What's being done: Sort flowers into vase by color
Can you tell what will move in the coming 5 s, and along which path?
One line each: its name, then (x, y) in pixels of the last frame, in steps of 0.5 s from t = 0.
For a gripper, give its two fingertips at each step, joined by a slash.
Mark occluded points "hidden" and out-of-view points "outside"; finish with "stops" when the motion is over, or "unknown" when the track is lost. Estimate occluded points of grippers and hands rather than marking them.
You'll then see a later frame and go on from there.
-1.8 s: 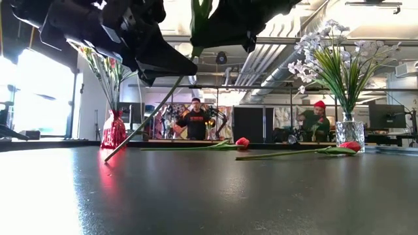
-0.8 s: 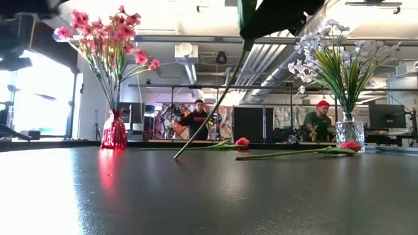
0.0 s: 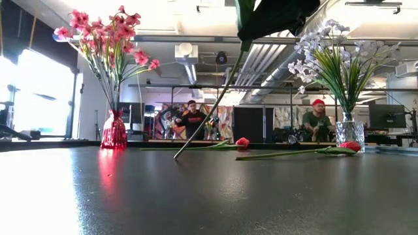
red tulip with green stem: (236, 57) (229, 64) (224, 65) (219, 65) (219, 65) (219, 65) (222, 67) (227, 58) (231, 49) (224, 35) (163, 16)
right gripper: (238, 35)/(241, 40) (231, 50)/(234, 55) (226, 52)/(230, 58) (222, 52)/(225, 58) (222, 52)/(225, 58) (221, 52)/(225, 58) (225, 54)/(229, 60) (230, 40)/(233, 46) (234, 26)/(237, 31) (230, 7)/(233, 11) outside

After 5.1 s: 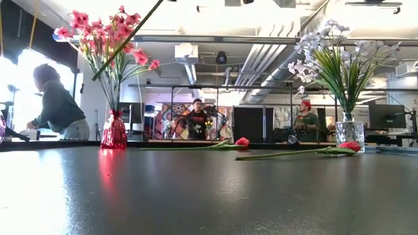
red tulip with green stem: (150, 13) (171, 22) (198, 82) (225, 142) (225, 152) (225, 152) (225, 143) (227, 118) (234, 49) (227, 62) (222, 69)
left gripper: outside (199, 8)/(201, 4) (187, 19)/(189, 15) (175, 29)/(178, 25) (176, 99)/(181, 96) (191, 154)/(200, 150) (196, 146)/(202, 143) (206, 122)/(210, 120) (231, 54)/(234, 50) (226, 65)/(228, 61) (223, 73)/(225, 68)
right gripper: outside outside outside (206, 0)/(210, 0) (242, 42)/(246, 48) (289, 29)/(294, 36) (290, 33)/(295, 39) (291, 40)/(296, 46) (287, 67)/(292, 72) (262, 125)/(267, 131) (276, 136)/(283, 141)

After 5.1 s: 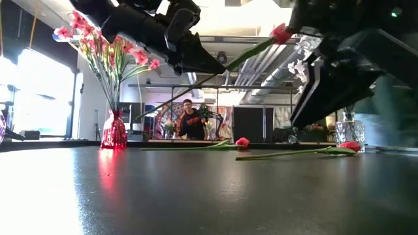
red tulip with green stem: (222, 69) (227, 64) (227, 61) (227, 58) (228, 52) (226, 53) (222, 53) (215, 55) hidden hidden hidden
left gripper: (223, 73)/(225, 69) (226, 67)/(228, 62) (227, 64)/(229, 59) (229, 59)/(231, 54) (230, 53)/(233, 47) (230, 52)/(233, 46) (230, 53)/(232, 44) (228, 53)/(230, 45) (210, 27)/(210, 20) outside outside
right gripper: (290, 123)/(298, 129) (279, 70)/(281, 79) (255, 39)/(257, 50) (240, 31)/(245, 42) (245, 32)/(251, 41) (242, 25)/(246, 31) (233, 21)/(236, 25) (221, 18)/(224, 23) (226, 32)/(232, 41) (253, 80)/(264, 91) (276, 100)/(285, 114)

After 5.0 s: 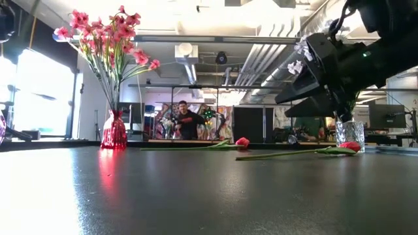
red tulip with green stem: (307, 151) (307, 151) (307, 151) (307, 151) (307, 151) (307, 152) (309, 151) (314, 134) (291, 80) (277, 53) (264, 36)
right gripper: (276, 100)/(285, 114) (275, 99)/(285, 114) (282, 103)/(289, 120) (288, 108)/(293, 127) (302, 129)/(310, 141) (314, 147)/(325, 153) (317, 152)/(325, 154) (309, 133)/(313, 135) (273, 73)/(278, 75) (260, 47)/(264, 50) (246, 30)/(250, 33)

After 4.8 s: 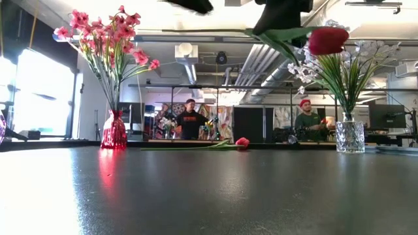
red tulip with green stem: (269, 37) (256, 33) (253, 32) (241, 26) (201, 10) hidden hidden (77, 9) hidden hidden hidden
left gripper: (204, 12)/(212, 8) (229, 44)/(234, 25) (234, 36)/(236, 25) (231, 31)/(234, 25) (227, 26)/(231, 22) outside outside outside outside outside outside
right gripper: (252, 31)/(256, 35) (238, 27)/(242, 30) (236, 25)/(241, 28) (235, 25)/(240, 28) outside outside outside (296, 2)/(305, 9) (296, 4)/(305, 12) (294, 7)/(303, 16) (275, 41)/(286, 46)

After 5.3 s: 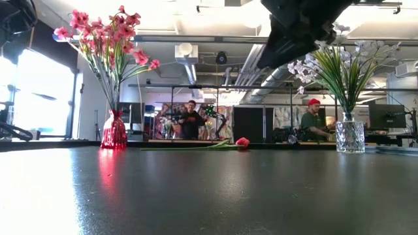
red tulip with green stem: (204, 146) (204, 146) (204, 146) (204, 146) (204, 146) (208, 147) (236, 150) (246, 152) stops
right gripper: (257, 65)/(270, 67) (225, 82)/(233, 84) (212, 114)/(215, 116) (210, 130)/(213, 132) (208, 143)/(211, 145) (215, 146)/(218, 148) (242, 150)/(245, 151) (253, 145)/(257, 146) (254, 137)/(258, 140) (257, 146)/(266, 149) (257, 149)/(269, 153)

